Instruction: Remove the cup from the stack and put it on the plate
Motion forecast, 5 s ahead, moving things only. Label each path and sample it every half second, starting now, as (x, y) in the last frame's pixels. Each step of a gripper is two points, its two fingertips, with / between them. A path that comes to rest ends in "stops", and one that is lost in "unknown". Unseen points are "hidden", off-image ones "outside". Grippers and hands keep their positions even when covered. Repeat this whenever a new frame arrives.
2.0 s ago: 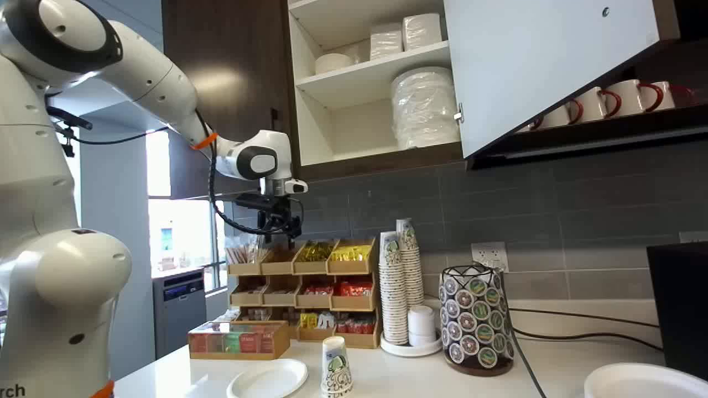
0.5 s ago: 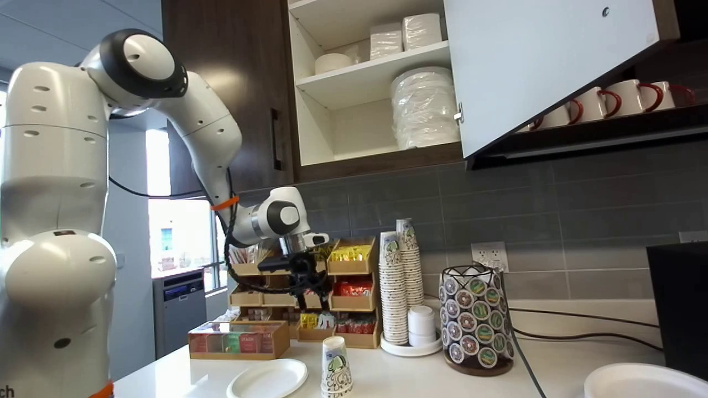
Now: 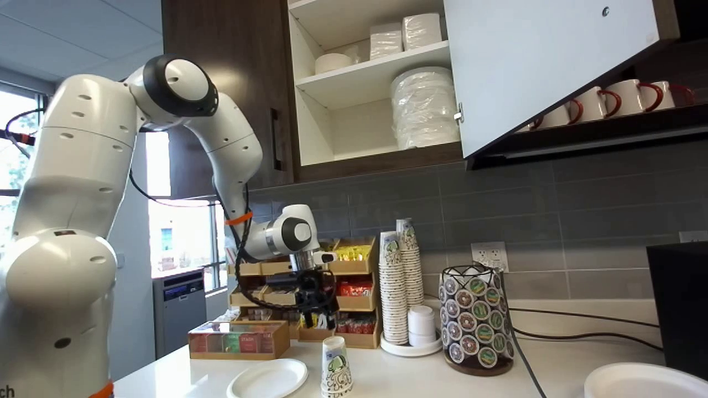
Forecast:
gripper: (332, 328)/(312, 327) (340, 336)/(320, 333) (343, 340)/(323, 335) (344, 341)/(326, 337) (343, 343)/(327, 339) (343, 344)/(329, 340) (344, 341)/(331, 338) (347, 334)/(334, 331) (348, 332)/(335, 329) (346, 336)/(333, 333) (346, 338)/(333, 335)

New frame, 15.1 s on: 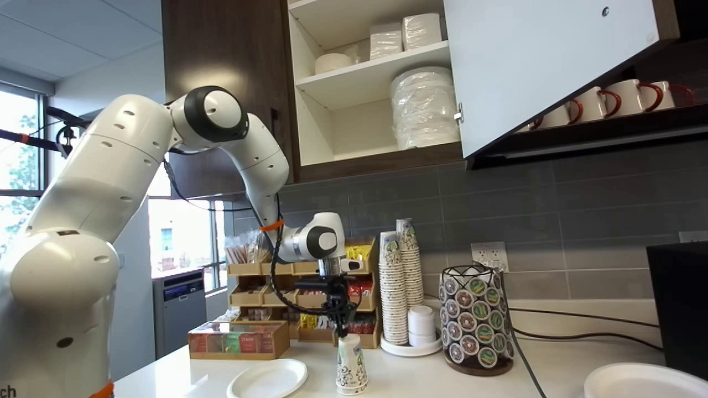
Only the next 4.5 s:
patterned paper cup: (351, 362) (354, 355) (359, 340) (364, 309) (347, 297) (298, 325) (269, 349) (270, 362) stops
patterned paper cup: (352, 368) (356, 368) (362, 367) (370, 364) stops
gripper: (345, 336)/(343, 336) (345, 333)/(345, 333) (348, 322)/(348, 322) (355, 285)/(355, 285) (336, 274)/(336, 274) (279, 308)/(278, 307) (262, 324)/(262, 324) (267, 341)/(266, 341) (284, 322)/(271, 319) (284, 297)/(261, 295)

